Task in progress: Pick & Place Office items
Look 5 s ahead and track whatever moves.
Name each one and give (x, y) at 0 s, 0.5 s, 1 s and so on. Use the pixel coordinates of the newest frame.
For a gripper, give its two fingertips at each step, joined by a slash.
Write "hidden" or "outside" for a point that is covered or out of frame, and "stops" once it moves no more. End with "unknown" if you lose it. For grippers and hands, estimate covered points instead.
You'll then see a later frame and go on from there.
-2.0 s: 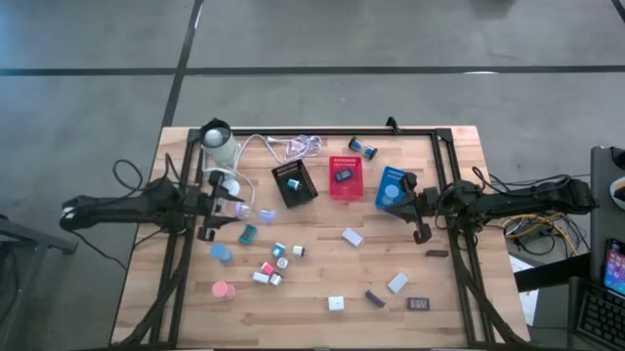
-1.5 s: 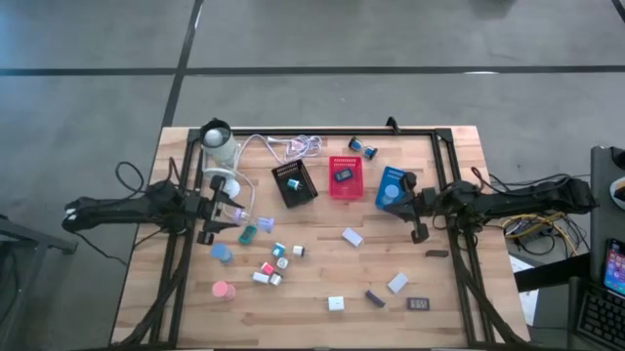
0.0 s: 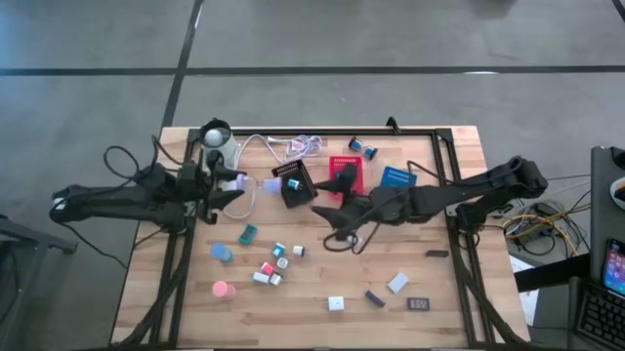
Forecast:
purple sand timer: (258, 183) (269, 182) (277, 180) (283, 178) (290, 175) (291, 173) (293, 171) (295, 171) stops
robot's left gripper: (247, 174)/(245, 188) (252, 170)/(249, 185) (264, 167)/(261, 184) (269, 163)/(266, 179) (270, 155)/(268, 171) (268, 153)/(266, 169) (269, 150)/(268, 166) (274, 152)/(272, 168) (275, 153)/(273, 168) (275, 153)/(273, 169) (271, 153)/(266, 180)
robot's right gripper: (312, 205)/(313, 184) (308, 196)/(311, 174) (307, 193)/(311, 171) (308, 196)/(311, 175) (308, 197)/(312, 176) (310, 191)/(316, 167) (310, 191)/(317, 167) (309, 188)/(317, 164) (309, 185)/(317, 163) (311, 182)/(315, 169) (312, 182)/(316, 169)

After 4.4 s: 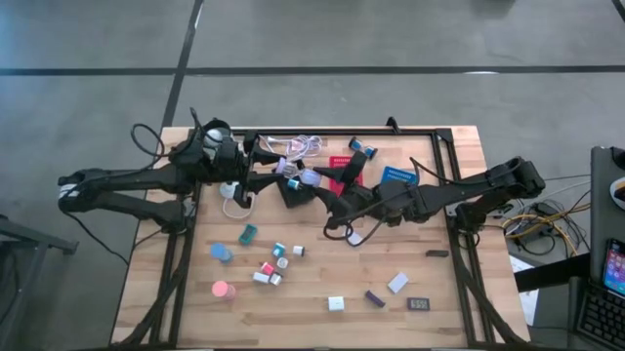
purple sand timer: (298, 173) (297, 175) (304, 175) (329, 172) (354, 170) (376, 170) (384, 176) (392, 183) (397, 191) (399, 193) (402, 177)
robot's left gripper: (275, 153)/(273, 168) (274, 155)/(270, 176) (262, 177)/(257, 203) (245, 187)/(245, 188) (244, 192)/(244, 192) stops
robot's right gripper: (311, 182)/(315, 168) (311, 183)/(315, 170) (318, 185)/(321, 171) (334, 187)/(337, 173) (354, 188)/(357, 173) (395, 181)/(399, 166) (416, 187)/(419, 173) (403, 193)/(407, 181) (411, 203)/(414, 192) (418, 201)/(423, 191) (418, 178)/(424, 168)

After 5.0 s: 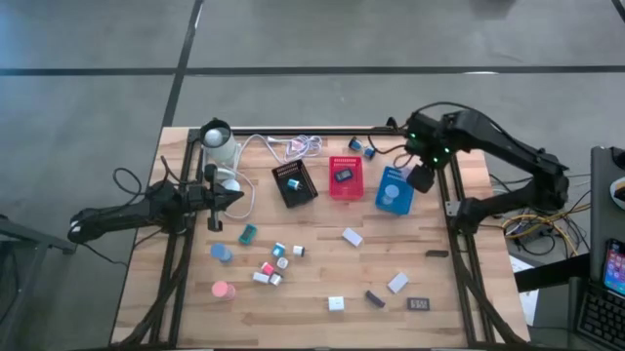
robot's right gripper: (418, 178)/(424, 168) (406, 174)/(410, 164) (399, 177)/(402, 168) (394, 180)/(396, 172) (392, 182)/(394, 173) (392, 181)/(393, 172) (389, 181)/(391, 170) (389, 180)/(392, 168) (381, 174)/(385, 159) (339, 153)/(340, 139) (348, 155)/(346, 145)

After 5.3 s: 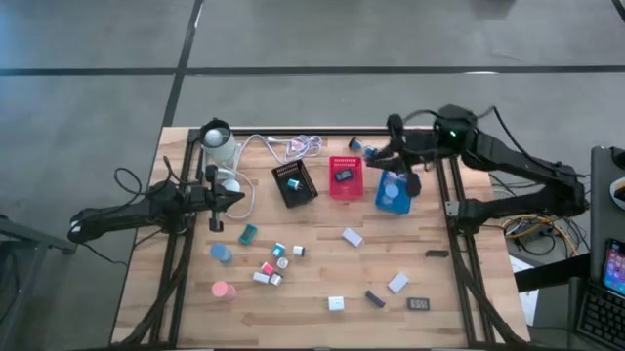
robot's right gripper: (368, 167)/(368, 165) (376, 184)/(376, 184) (381, 192)/(381, 192) (390, 197)/(390, 197) (390, 198)/(390, 198) (390, 198)/(390, 198) (389, 196)/(389, 196) (389, 197)/(389, 197) (375, 195)/(375, 195) (365, 209)/(364, 206) (357, 236)/(346, 222)

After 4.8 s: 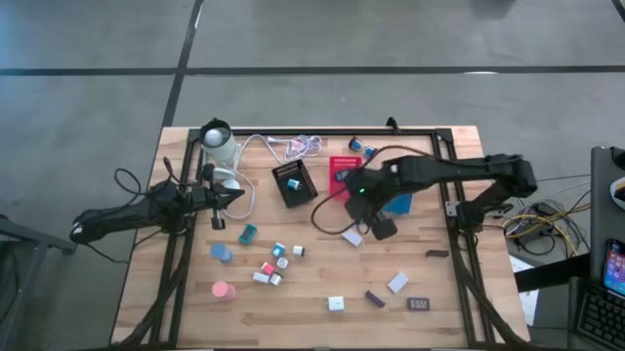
white digital clock: (353, 237) (353, 237) (353, 237) (353, 237) (353, 237) (351, 236) (348, 235) (351, 225) (373, 200) (387, 194) (400, 189)
robot's right gripper: (357, 224)/(351, 213) (359, 245)/(344, 230) (362, 245)/(345, 230) (361, 243)/(345, 229) (360, 246)/(346, 233) (358, 245)/(346, 233) (352, 246)/(341, 231) (349, 240)/(338, 222) (379, 207)/(373, 185) (396, 196)/(395, 174) (396, 201)/(396, 180)

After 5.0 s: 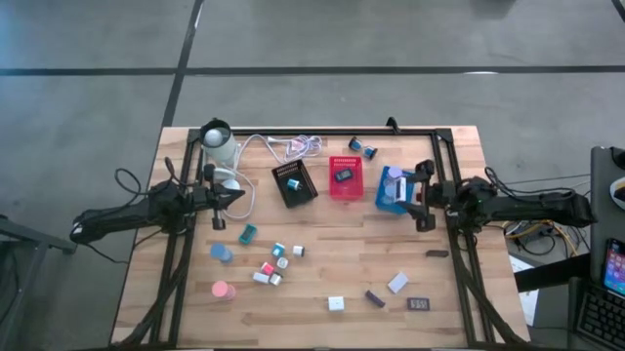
white digital clock: (400, 189) (396, 190) (397, 186) (397, 187) (394, 183) (390, 176) (376, 174) (356, 174) (346, 175) (345, 179) (345, 180)
robot's right gripper: (396, 201)/(396, 180) (392, 201)/(393, 181) (393, 197)/(394, 178) (392, 198)/(394, 179) (392, 197)/(393, 178) (379, 181)/(385, 164) (363, 178)/(367, 159) (355, 172)/(355, 154) (352, 180)/(350, 163) (348, 186)/(349, 172) (348, 189)/(349, 174)

